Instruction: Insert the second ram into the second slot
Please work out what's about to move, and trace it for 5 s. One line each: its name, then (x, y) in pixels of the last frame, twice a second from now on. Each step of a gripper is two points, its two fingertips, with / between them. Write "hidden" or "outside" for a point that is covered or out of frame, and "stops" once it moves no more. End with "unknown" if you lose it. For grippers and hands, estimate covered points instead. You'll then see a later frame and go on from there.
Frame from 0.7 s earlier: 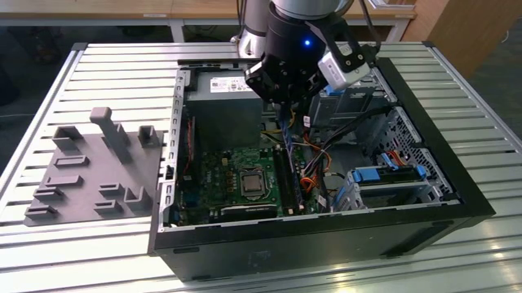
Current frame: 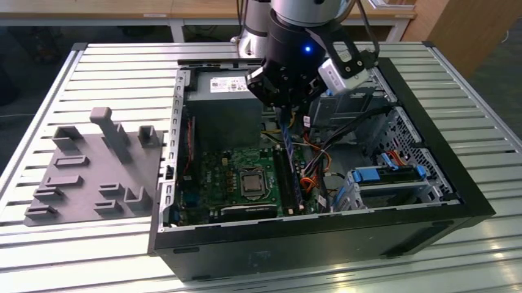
RAM stick: (288, 146) (288, 148) (288, 150) (287, 151) (287, 152) (287, 153) (287, 154) (287, 155) (287, 157) stops
gripper: (285, 120)/(284, 121) (285, 123)/(284, 123) (285, 124)/(284, 124) (284, 125)/(283, 125) (284, 126)/(283, 126) (284, 127)/(283, 127) (285, 131)/(284, 131) (285, 132)/(284, 132) (285, 133)/(284, 133) (285, 136)/(284, 136) (284, 138)/(283, 138)

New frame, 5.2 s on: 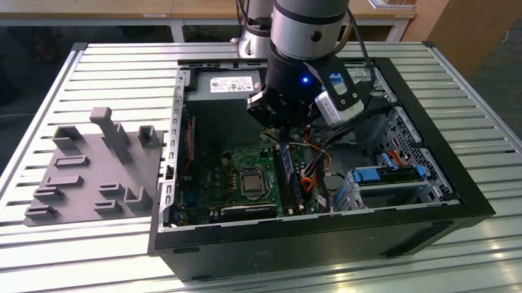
RAM stick: (287, 161) (287, 162) (288, 163) (288, 164) (288, 165) (287, 167) (287, 169) (287, 170) (286, 171) stops
gripper: (284, 140)/(283, 140) (284, 144)/(283, 144) (284, 144)/(283, 144) (285, 144)/(284, 144) (285, 146)/(284, 146) (285, 149)/(284, 149) (285, 151)/(284, 151) (285, 152)/(284, 152) (284, 154)/(283, 154) (284, 156)/(283, 156) (284, 158)/(283, 158)

